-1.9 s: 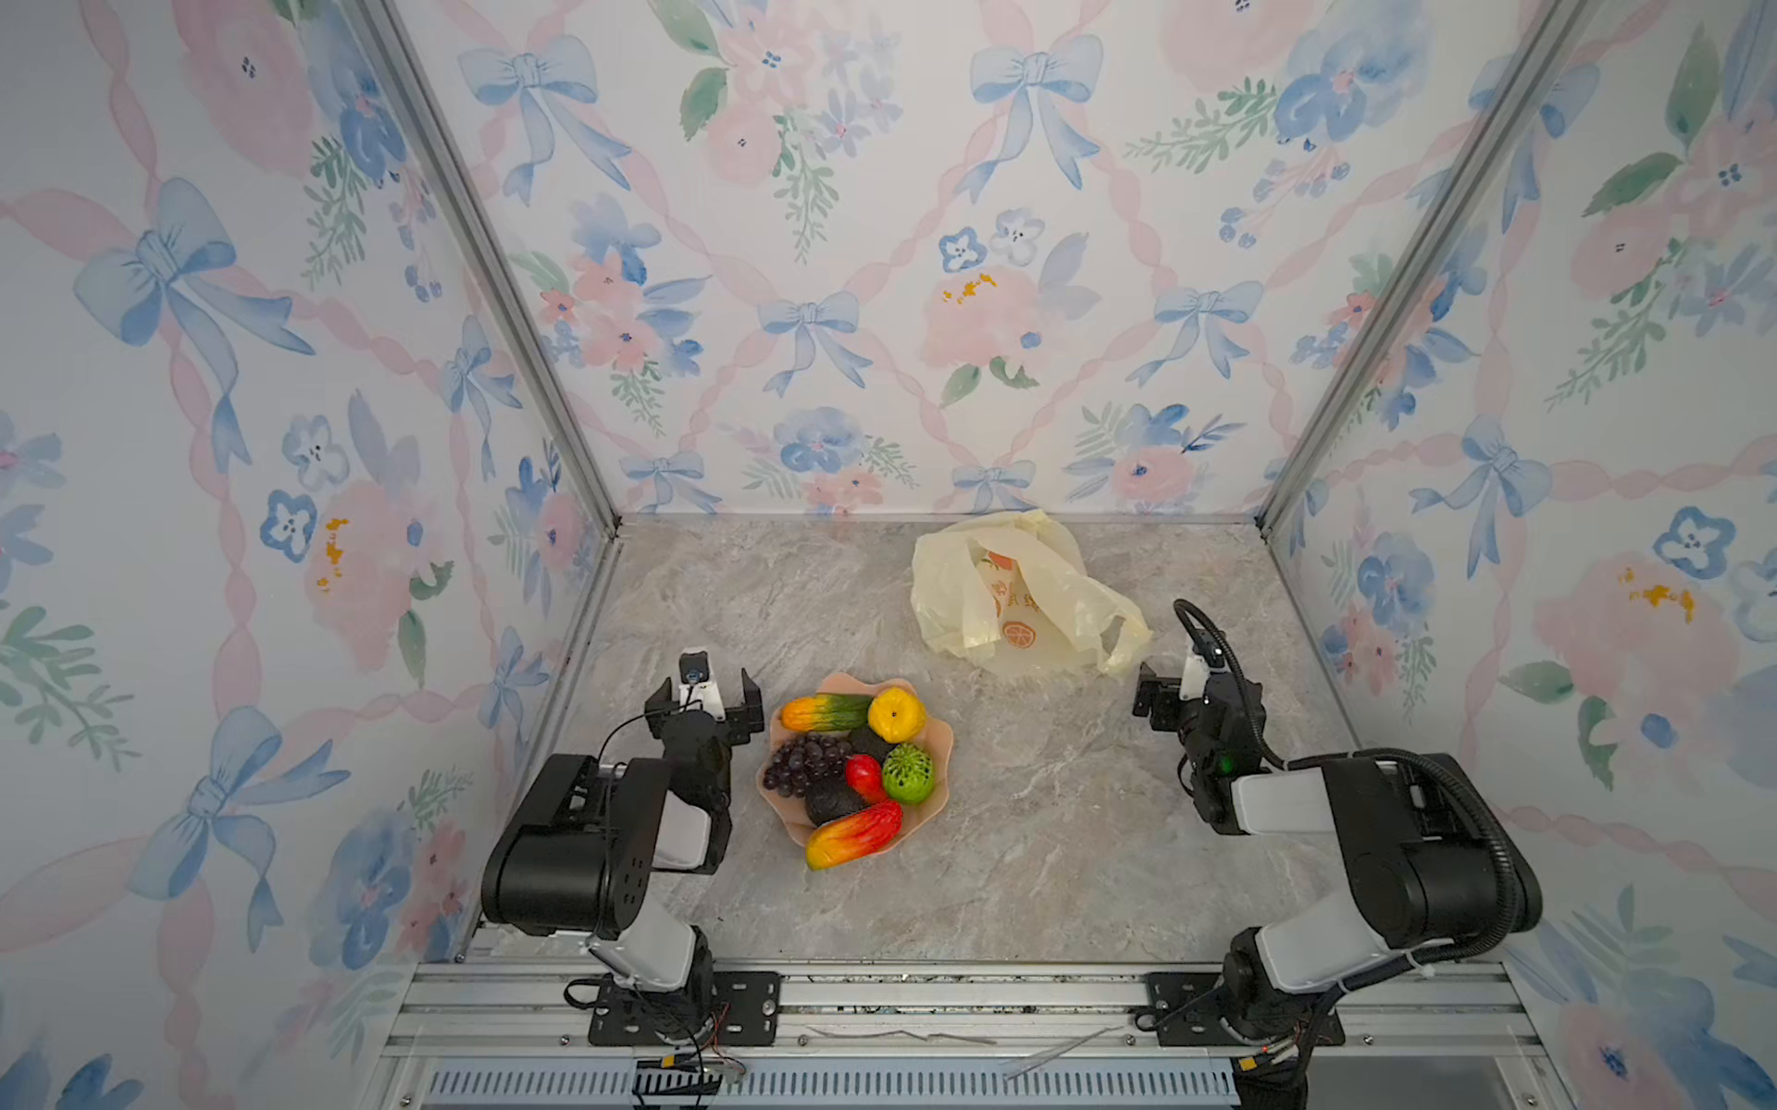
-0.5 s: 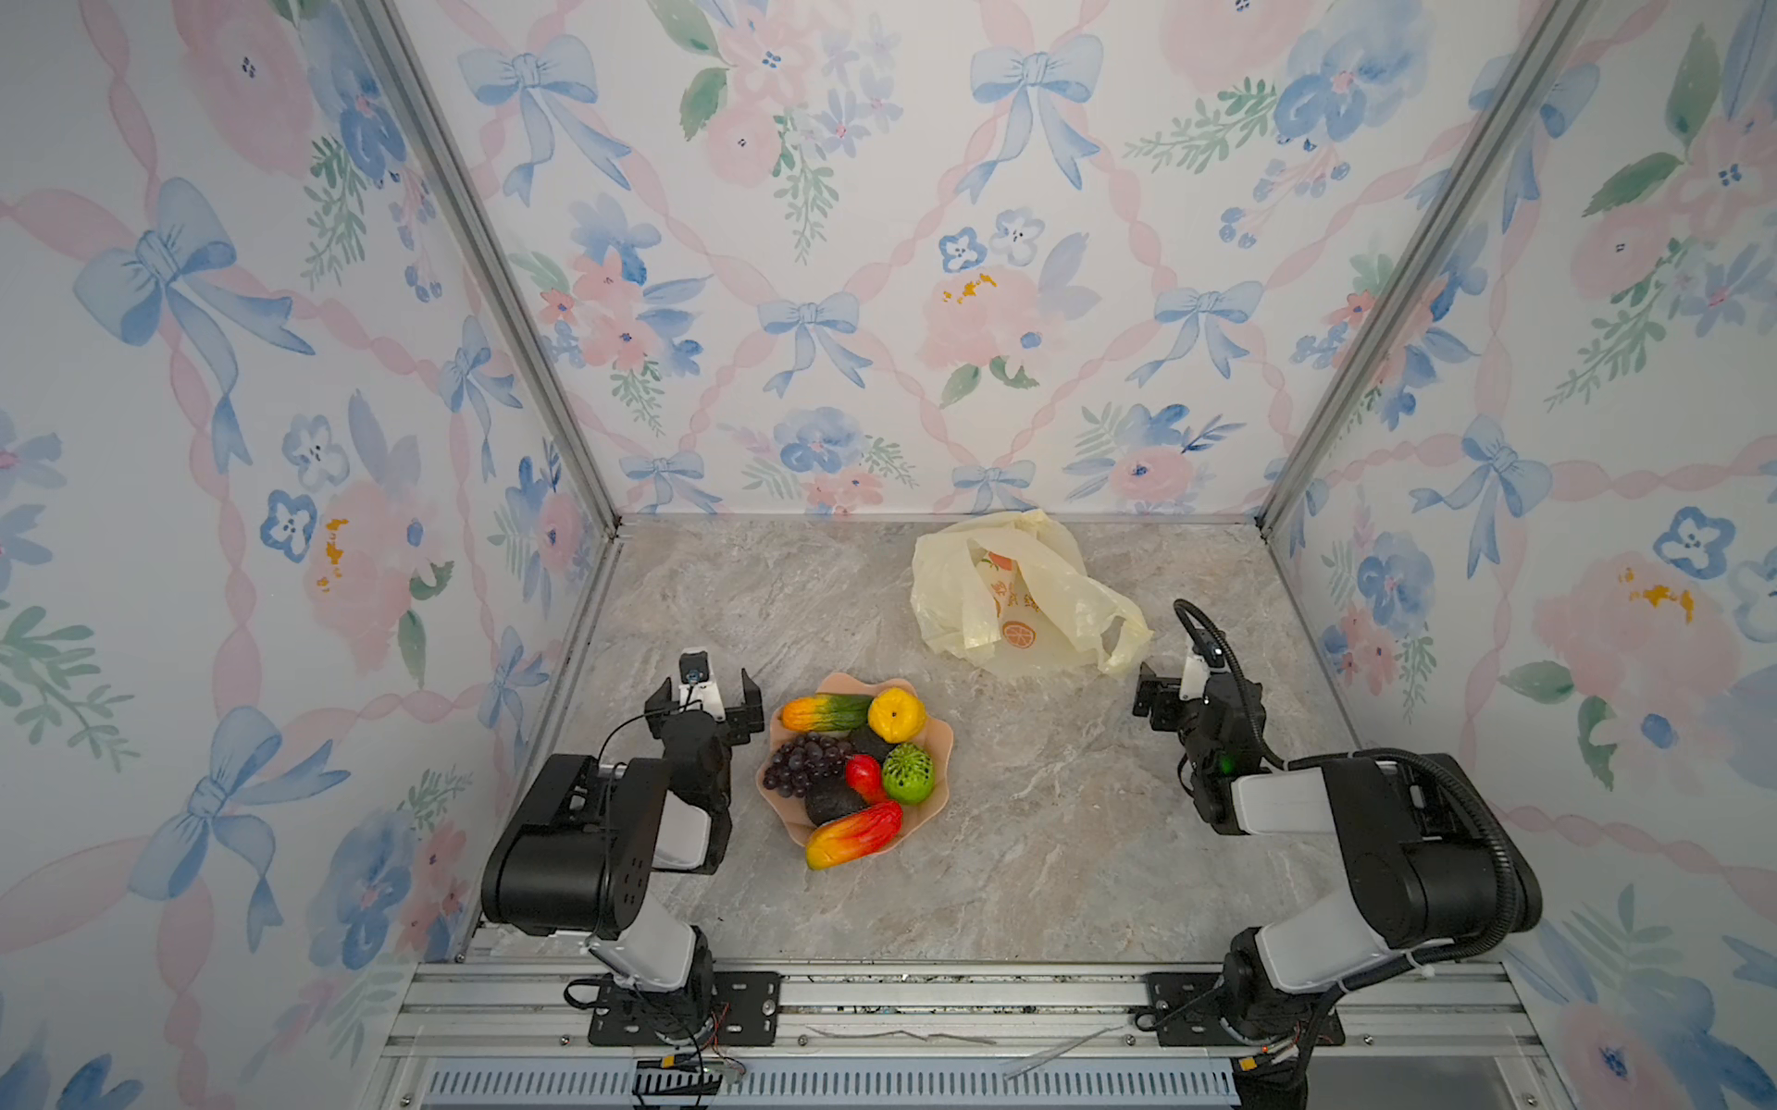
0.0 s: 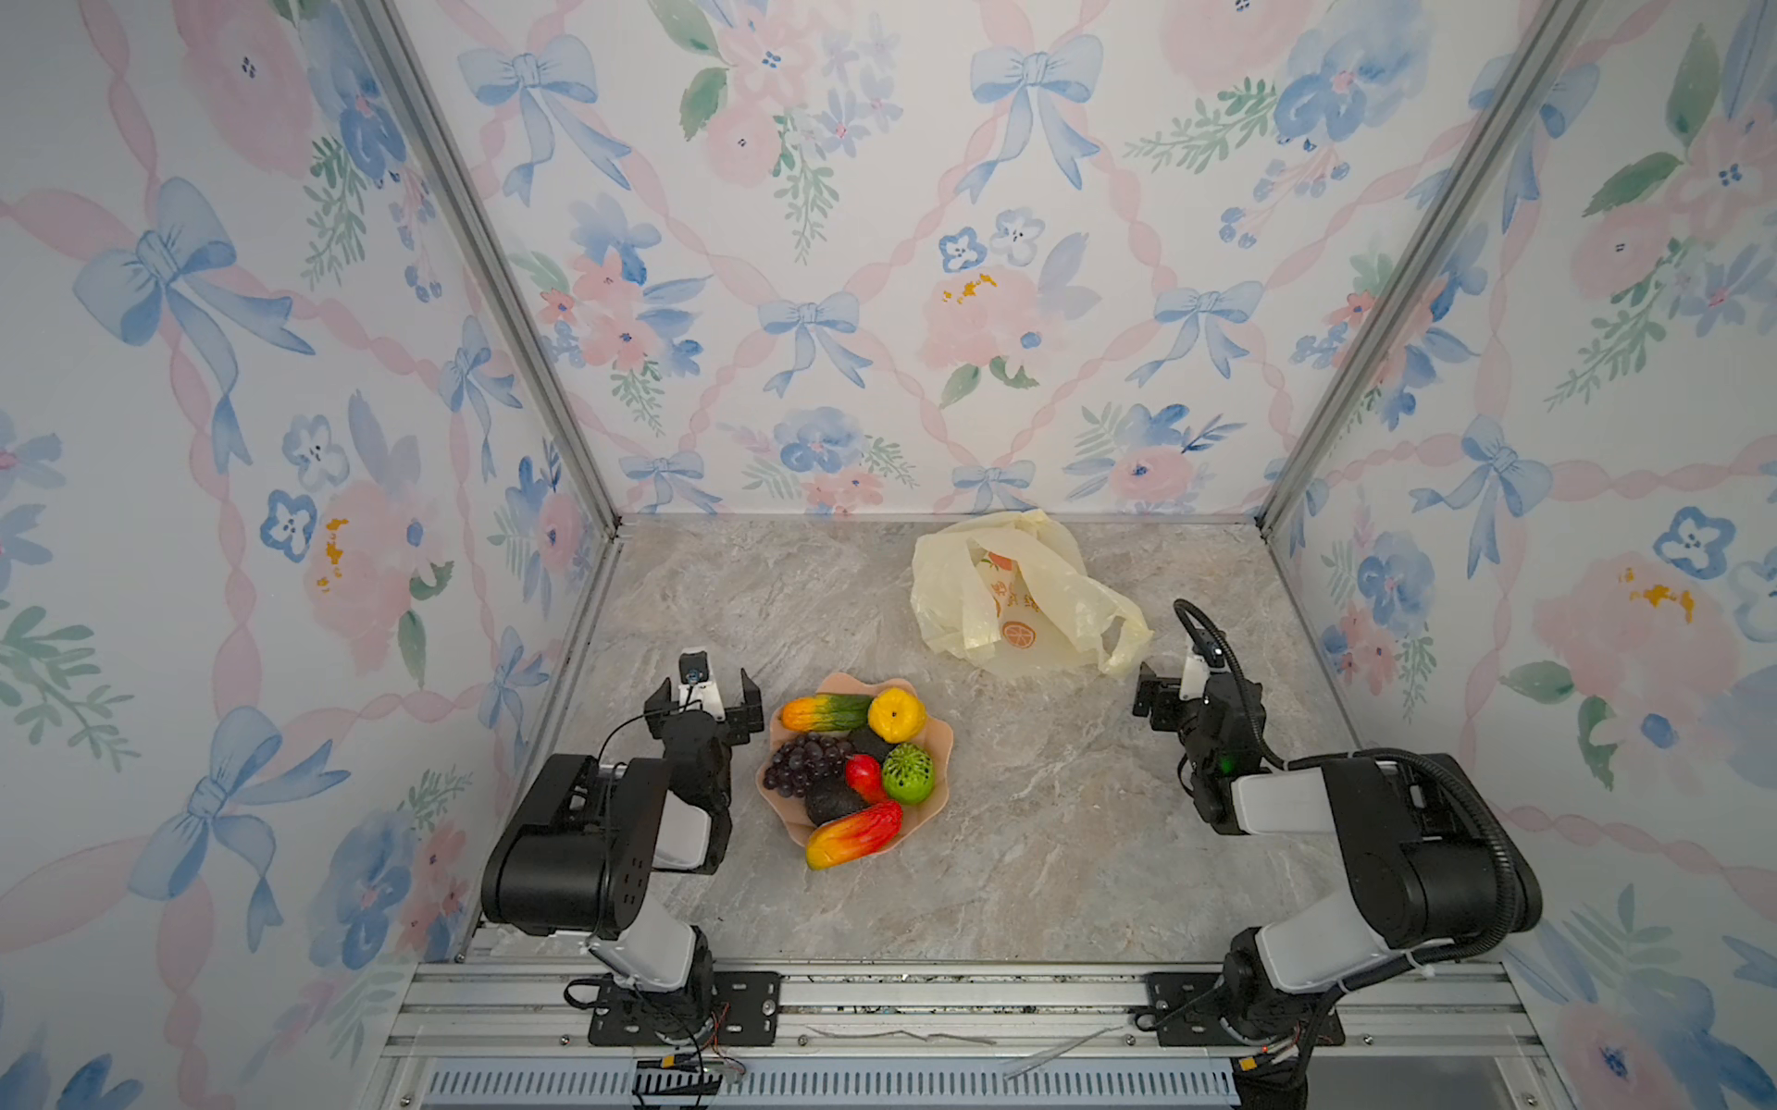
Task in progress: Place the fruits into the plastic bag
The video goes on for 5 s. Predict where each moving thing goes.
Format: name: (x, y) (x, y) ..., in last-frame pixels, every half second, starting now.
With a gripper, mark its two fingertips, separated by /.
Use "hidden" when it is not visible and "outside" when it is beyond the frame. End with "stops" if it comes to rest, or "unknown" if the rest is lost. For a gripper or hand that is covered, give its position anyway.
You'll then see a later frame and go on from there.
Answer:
round yellow fruit: (897, 713) (897, 713) (897, 713) (897, 713) (897, 713) (897, 713) (897, 713) (897, 713) (897, 710) (897, 710) (935, 708)
green-orange papaya: (825, 713) (825, 713) (825, 713) (825, 713) (825, 713) (825, 713) (825, 713) (825, 713) (825, 710) (827, 708) (868, 703)
purple grapes: (802, 763) (802, 763) (802, 763) (802, 763) (802, 763) (802, 763) (802, 763) (802, 763) (802, 760) (802, 758) (842, 749)
robot's left gripper: (675, 680)/(745, 674) (660, 661)/(733, 650) (638, 644)/(707, 613) (704, 681)/(763, 650) (725, 737)/(774, 697) (747, 762)/(786, 720) stops
robot's right gripper: (1144, 667)/(1211, 671) (1157, 626)/(1228, 632) (1154, 585)/(1220, 602) (1061, 646)/(1118, 659) (985, 692)/(1039, 707) (944, 729)/(988, 742) (933, 756)/(954, 763) (931, 759)/(941, 761) (931, 758)/(935, 759) (934, 756)/(937, 757) (972, 749)/(974, 750)

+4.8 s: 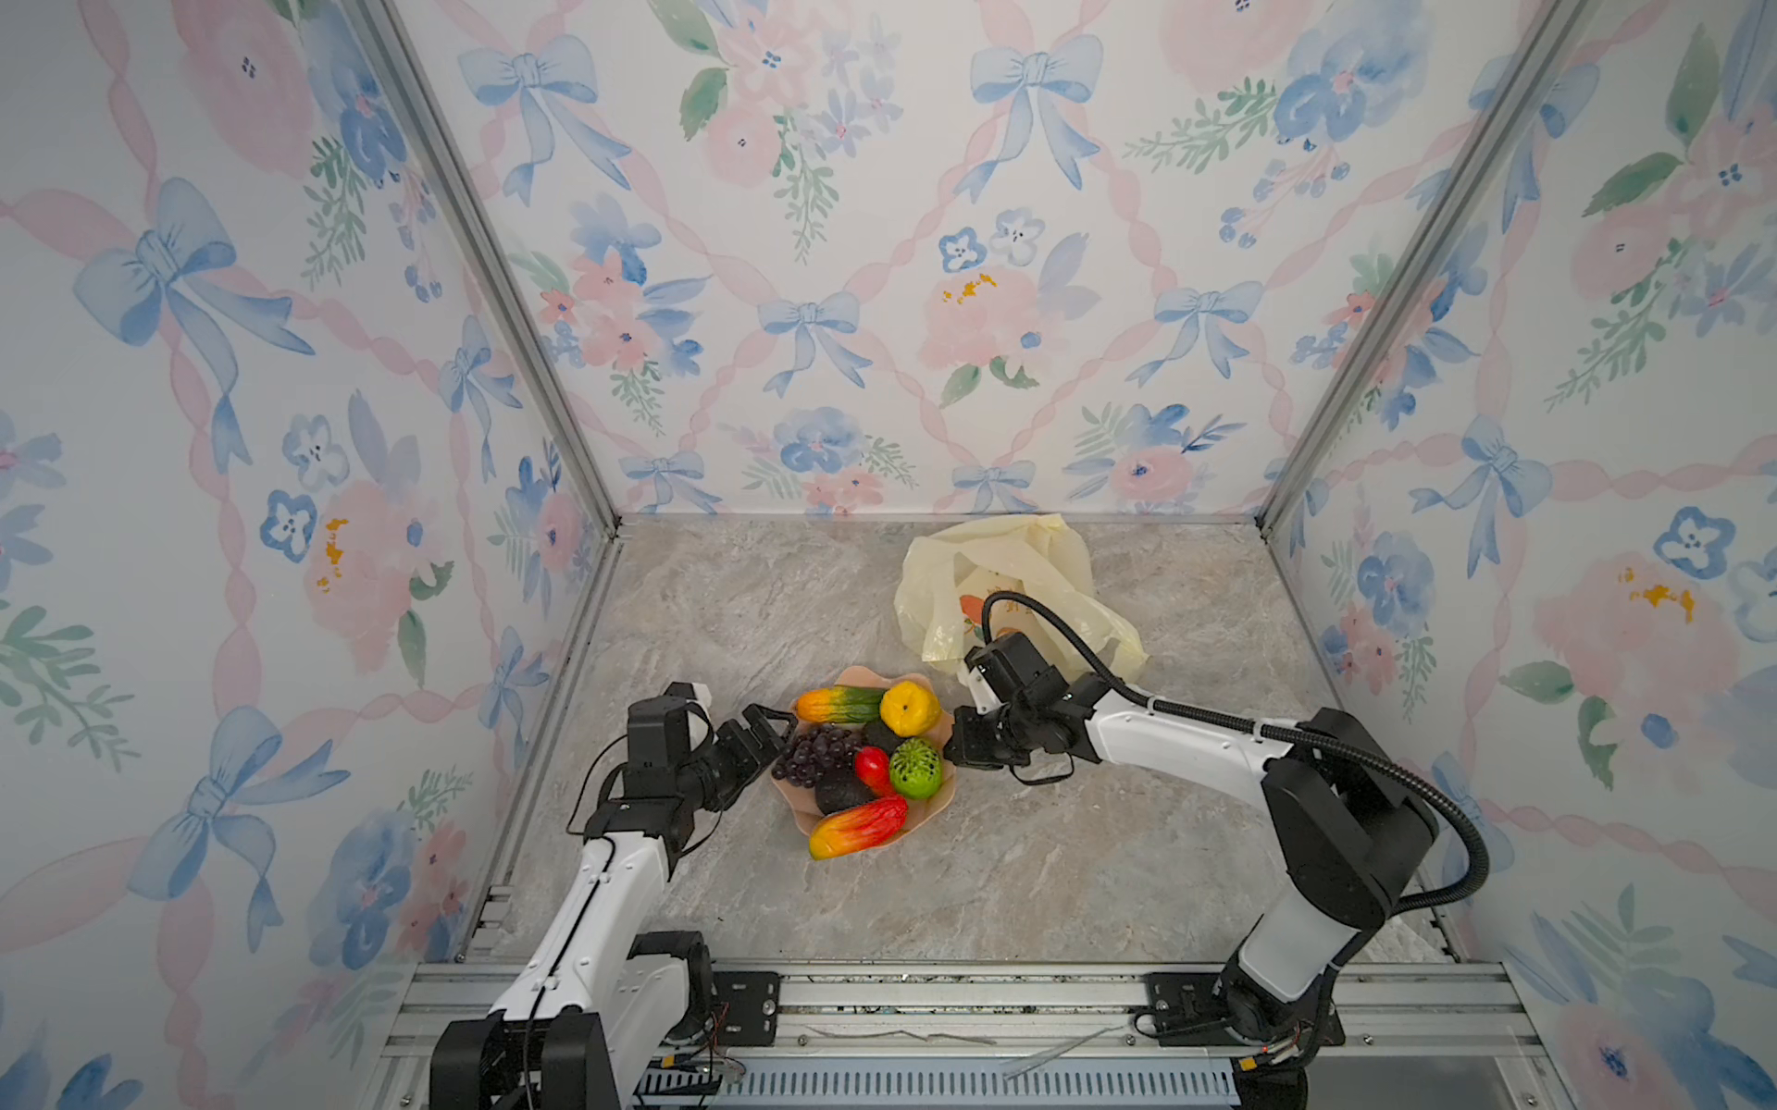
pink scalloped bowl: (863, 755) (919, 754) (974, 752) (1005, 750) stops
round yellow fruit: (908, 708) (966, 709) (1023, 710) (1058, 716) stops
red-yellow mango: (858, 827) (909, 822) (961, 817) (987, 817) stops
green-orange papaya: (841, 705) (899, 700) (957, 695) (992, 695) stops
purple grapes: (816, 752) (871, 745) (927, 737) (956, 733) stops
green custard apple: (916, 769) (969, 771) (1022, 774) (1051, 777) stops
small red fruit: (872, 769) (926, 765) (980, 761) (1007, 762) stops
dark avocado: (841, 791) (894, 785) (947, 779) (972, 778) stops
robot's left gripper: (757, 761)/(794, 720) (757, 761)/(795, 719) (759, 756)/(796, 715) (761, 754)/(799, 713) (762, 754)/(800, 713) (768, 716)/(810, 681) (921, 597)/(984, 610) (945, 616)/(1013, 650) (927, 604)/(993, 634) (930, 606)/(985, 628) (961, 622)/(963, 623)
robot's right gripper: (948, 753)/(950, 753) (1001, 750)/(1004, 750) (1058, 763)/(1060, 763) (1085, 773)/(1095, 776) (1095, 777)/(1123, 785) (1128, 722)/(1194, 743) (1129, 647)/(1190, 679) (1129, 650)/(1186, 682) (1127, 659)/(1184, 691) (1136, 661)/(1194, 694) (1146, 666)/(1203, 700)

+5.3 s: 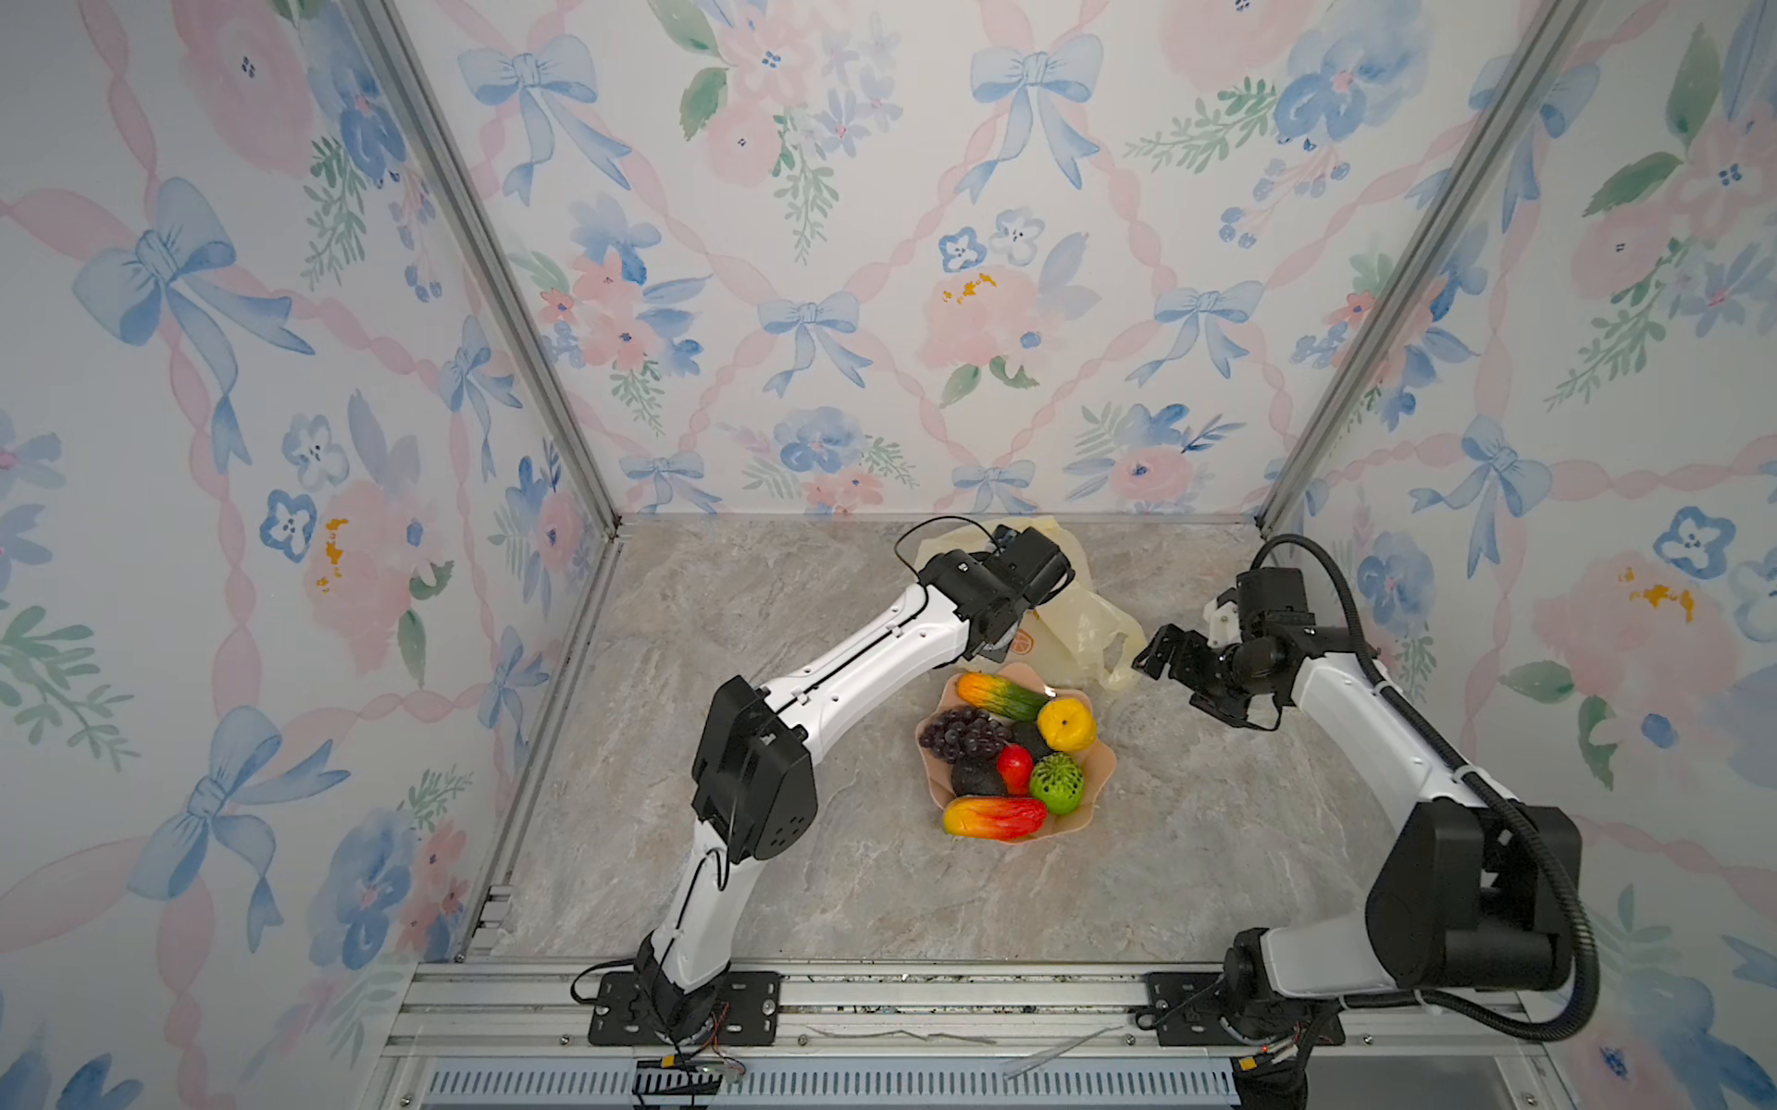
pale yellow plastic bag: (1019, 597) (1019, 596) (1019, 593) (1004, 574) (929, 487) (898, 496) (909, 529) (926, 330) (887, 502) (880, 655) (852, 574)
robot's left gripper: (961, 622)/(963, 623) (961, 623)/(963, 624) (960, 623)/(961, 624) (950, 624)/(952, 625) (832, 440)/(834, 440) (777, 599)/(780, 599) (781, 402)/(783, 402) (775, 389)/(778, 390) (772, 600)/(774, 600) (754, 534)/(757, 534) (742, 446)/(744, 445)
robot's right gripper: (1135, 664)/(1191, 699) (1104, 651)/(1151, 685) (1114, 638)/(1135, 655) (1133, 634)/(1135, 635) (1124, 387)/(1126, 387) (1046, 569)/(1048, 569) (997, 382)/(998, 382) (1101, 350)/(1103, 348) (982, 626)/(983, 625) (1008, 520)/(1009, 519) (938, 406)/(940, 406)

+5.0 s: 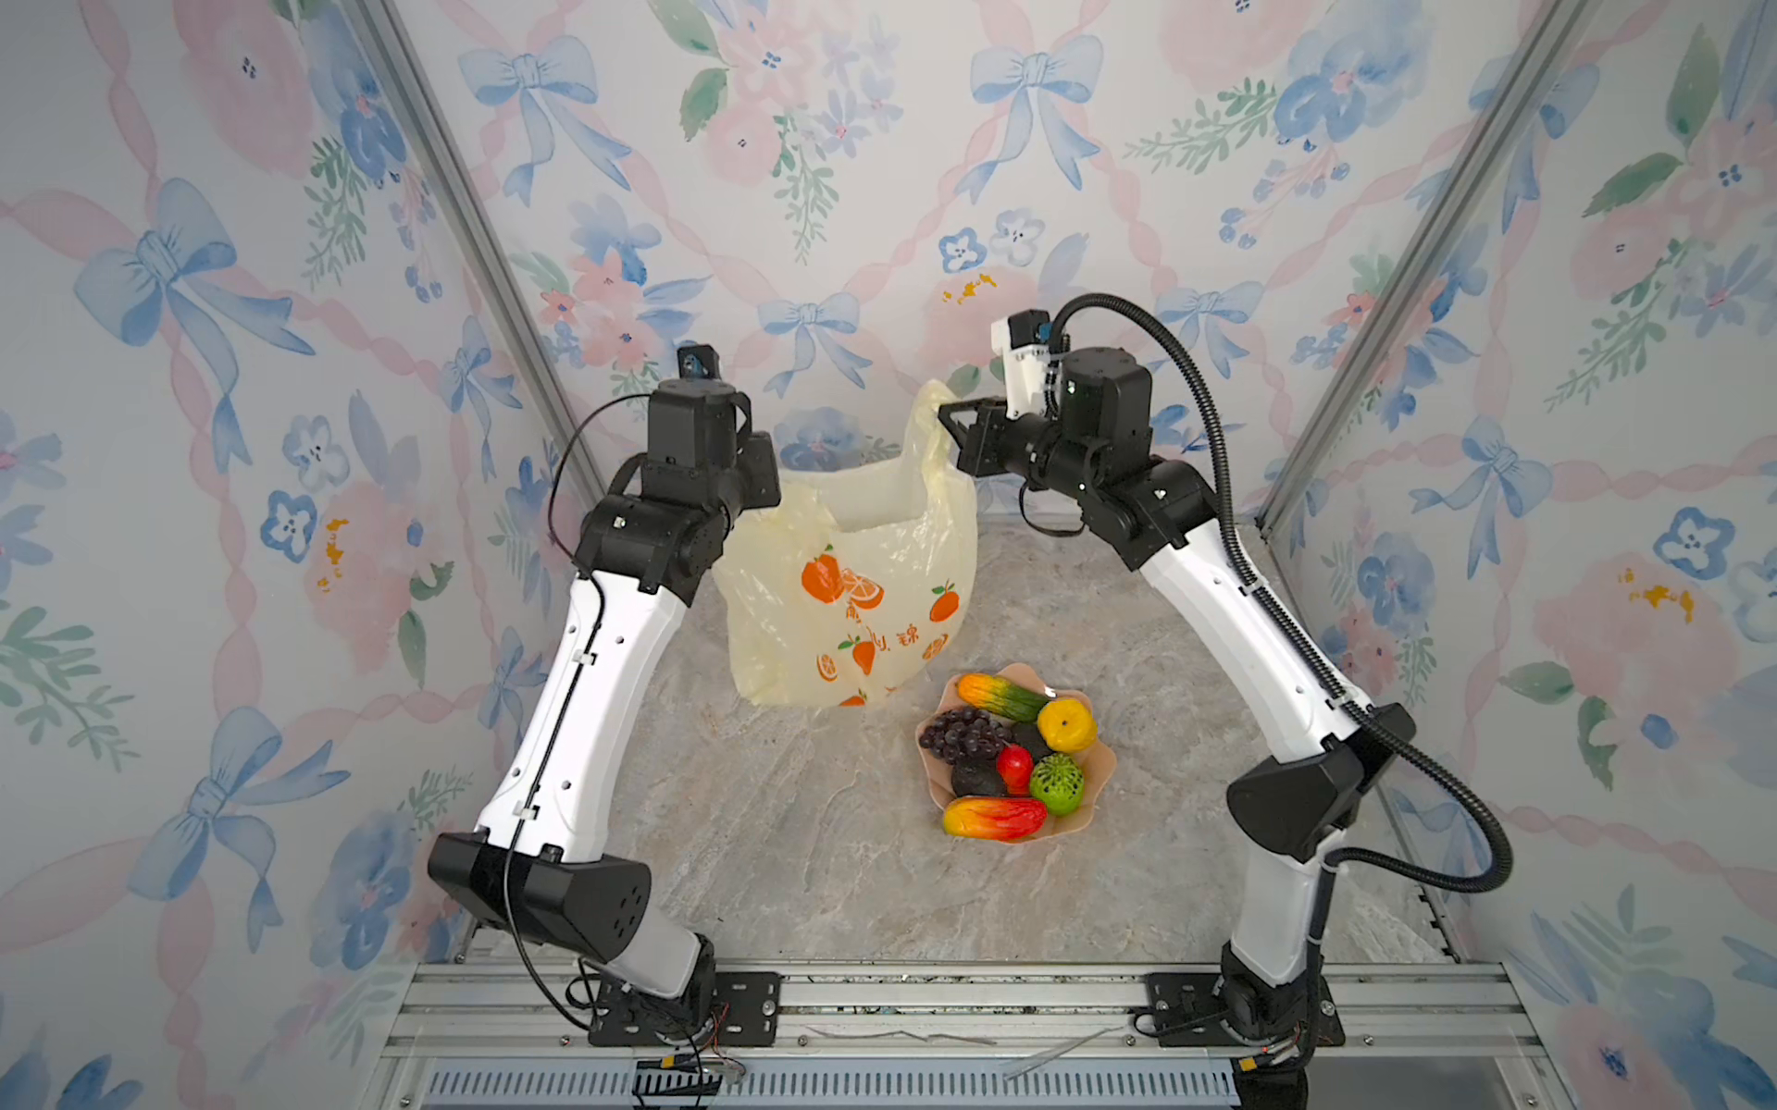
pale yellow plastic bag: (852, 574) (827, 275) (827, 561) (809, 600) (807, 615) (810, 625) (805, 632) (805, 641) (794, 644) (808, 644) (811, 647)
robot's left gripper: (742, 446)/(744, 446) (711, 461)/(715, 461) (735, 655)/(737, 655) (729, 661)/(731, 661) (737, 692)/(740, 692) (777, 707)/(780, 707) (788, 710)/(790, 710) (815, 754)/(818, 754) (827, 767)/(830, 767) (840, 775)/(843, 775) (845, 774)/(847, 774)
robot's right gripper: (938, 407)/(940, 407) (1034, 415)/(1036, 415) (963, 618)/(965, 617) (936, 594)/(938, 594) (924, 593)/(942, 593) (960, 591)/(1003, 588) (875, 714)/(895, 712) (867, 611)/(872, 611) (870, 618)/(891, 619) (916, 665)/(951, 664) (1024, 717)/(1091, 701)

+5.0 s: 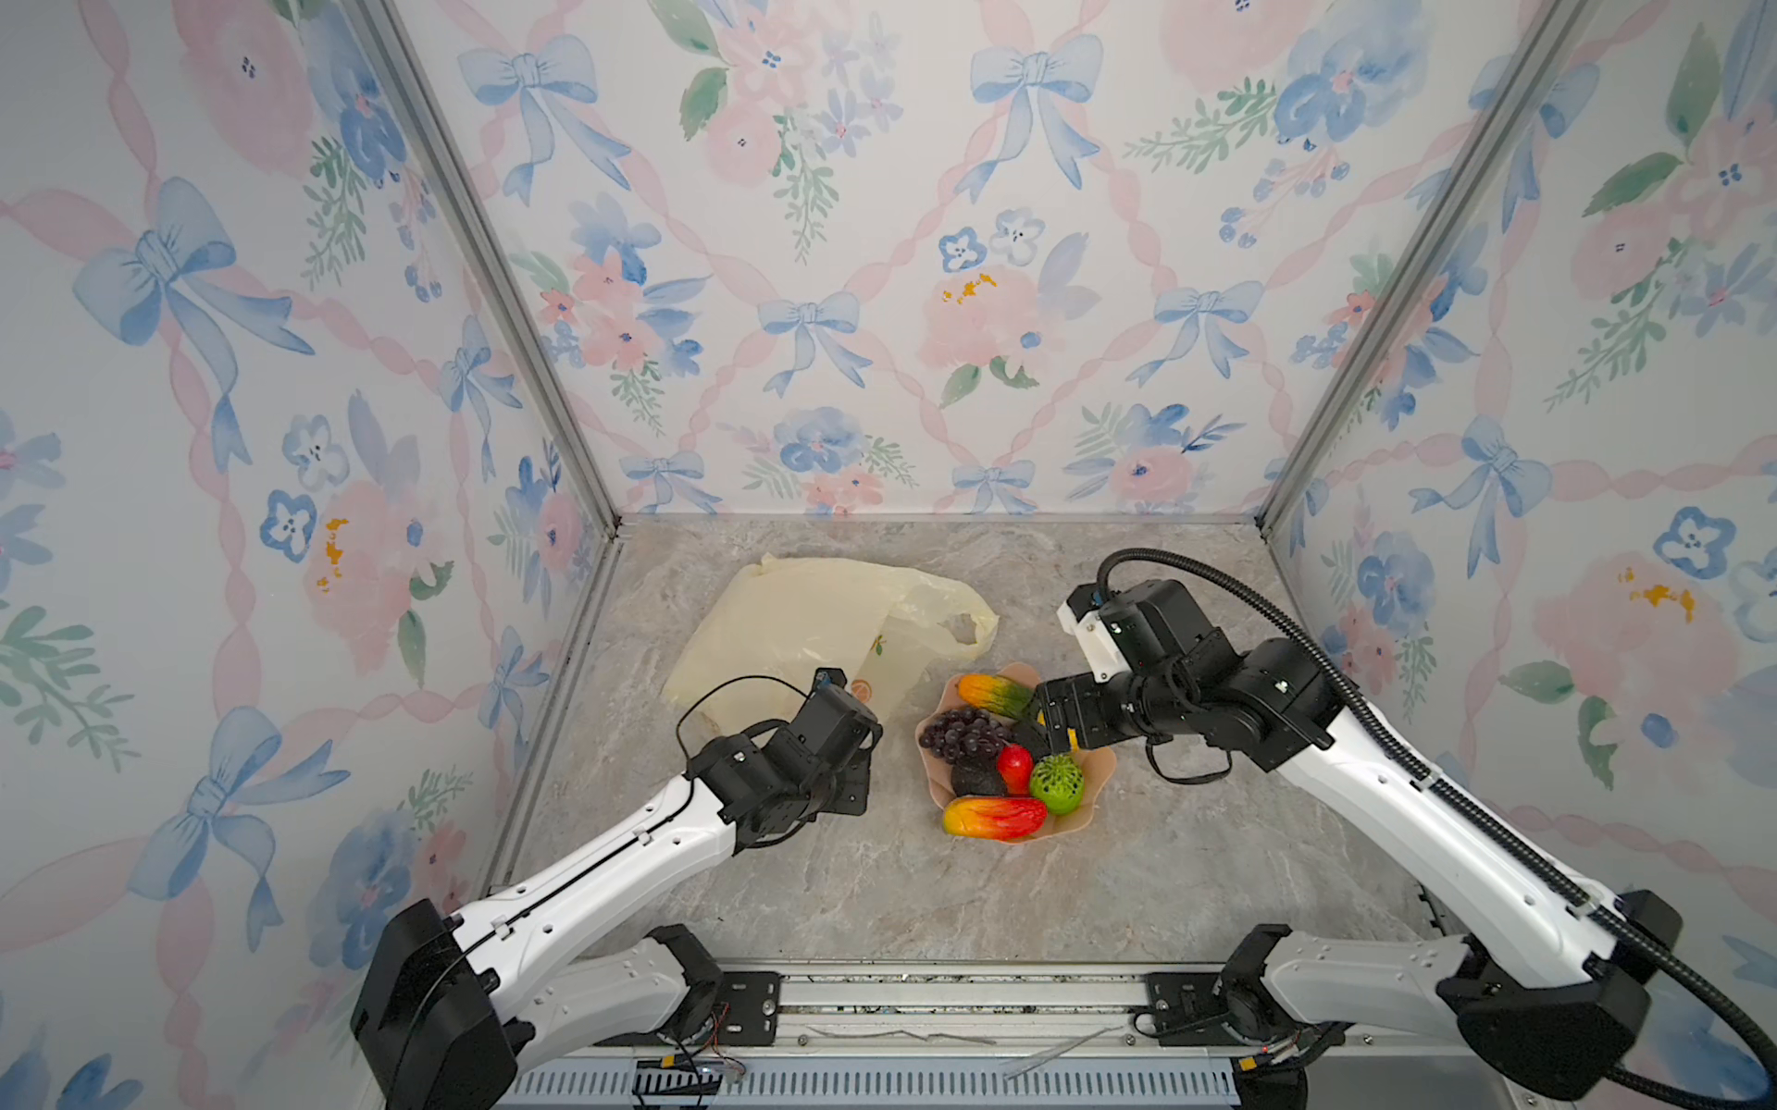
round yellow fruit: (1066, 724) (1066, 724) hidden (1066, 724) (1066, 724) (1066, 724) (1066, 719) (1055, 698) (1020, 683) (943, 669) (888, 666)
robot's right gripper: (1024, 717)/(1091, 701) (1075, 740)/(1153, 722) (1042, 738)/(1115, 715) (1025, 744)/(1091, 716) (1028, 741)/(1093, 711) (1041, 731)/(1084, 713) (1044, 721)/(1085, 706) (1046, 688)/(1091, 682) (1011, 677)/(1044, 690) (928, 656)/(951, 675) (874, 652)/(897, 672)

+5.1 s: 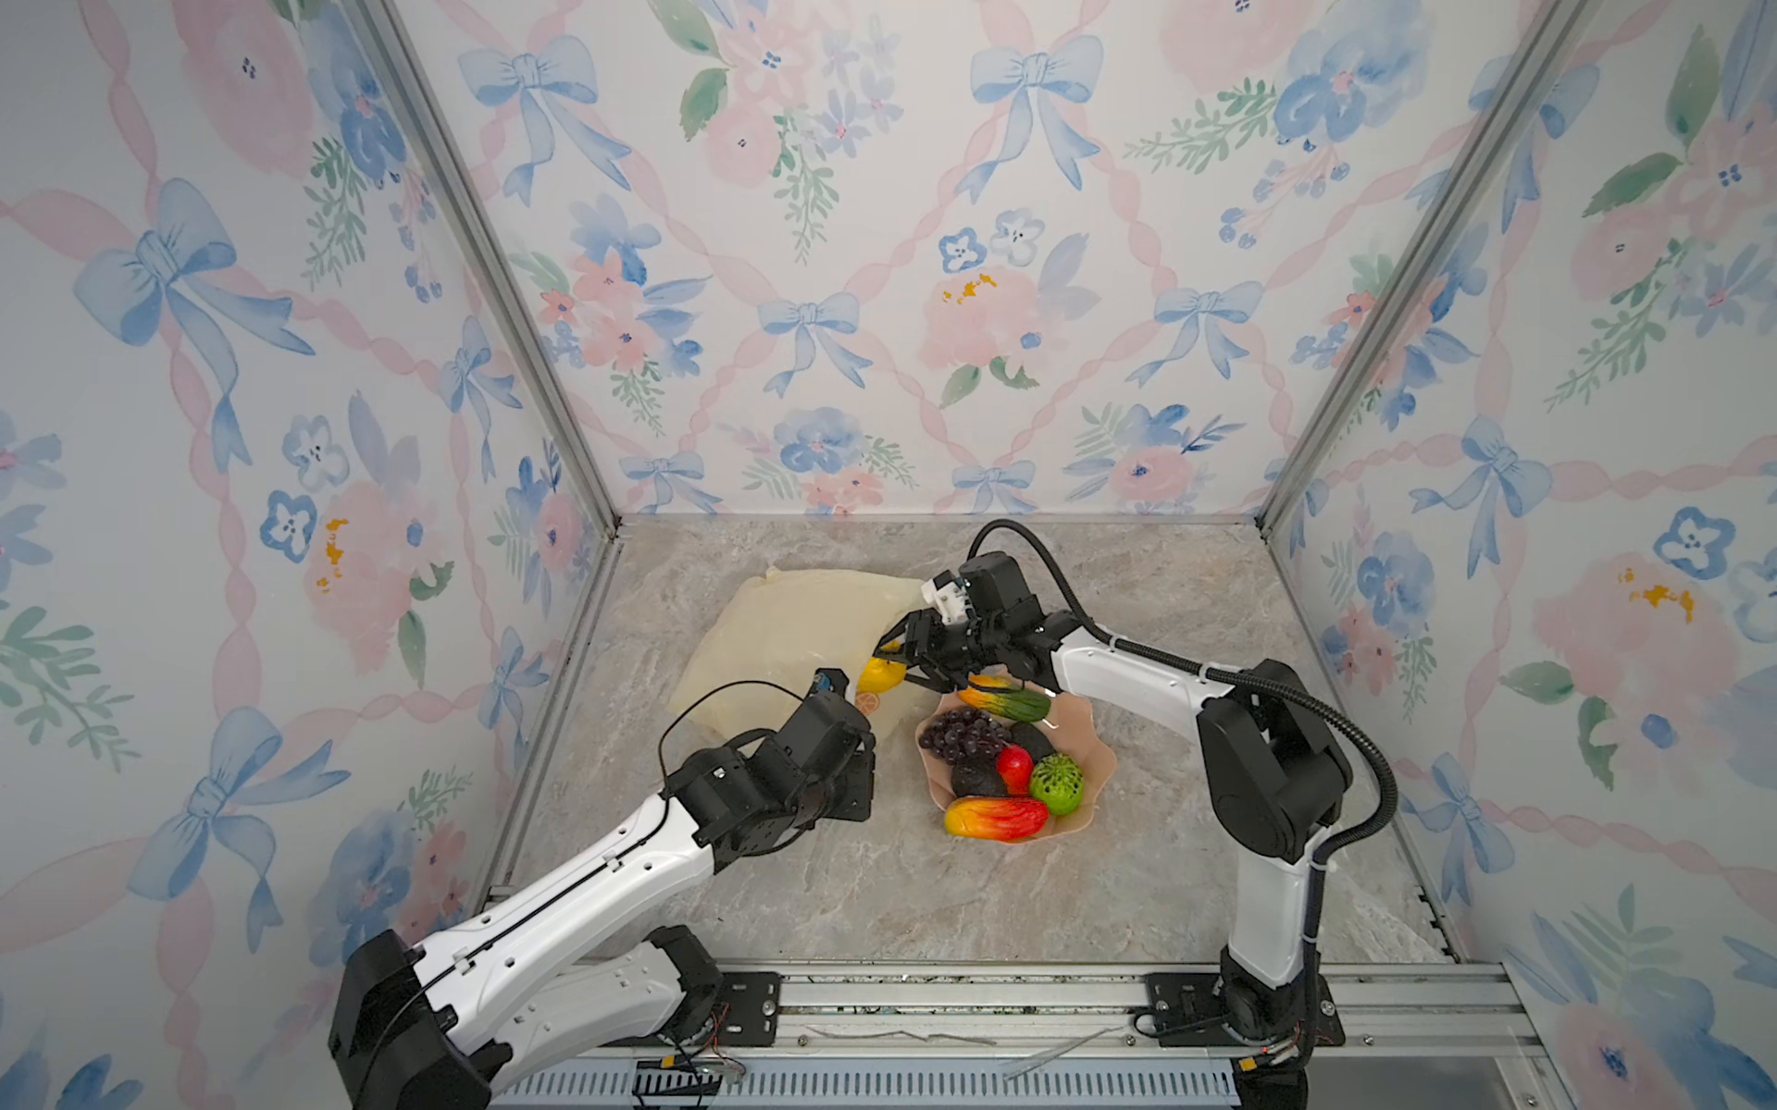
pale yellow plastic bag: (808, 658) (802, 666) (794, 674) (766, 674) (769, 670) (780, 669) (789, 665) (800, 658) (811, 653) (827, 658) (827, 658)
robot's left gripper: (857, 775)/(859, 775) (877, 762)/(879, 762) (883, 752)/(885, 752) (847, 727)/(849, 727) (882, 748)/(884, 748) (881, 755)/(883, 755) (866, 761)/(868, 761) (851, 763)/(853, 763) stops
robot's right gripper: (869, 652)/(892, 672) (846, 646)/(865, 671) (825, 640)/(840, 671) (821, 667)/(844, 695) (782, 660)/(806, 688) (773, 658)/(802, 693) (787, 649)/(825, 683) (847, 608)/(895, 636) (908, 603)/(961, 630) (887, 652)/(938, 671) (924, 690)/(968, 697)

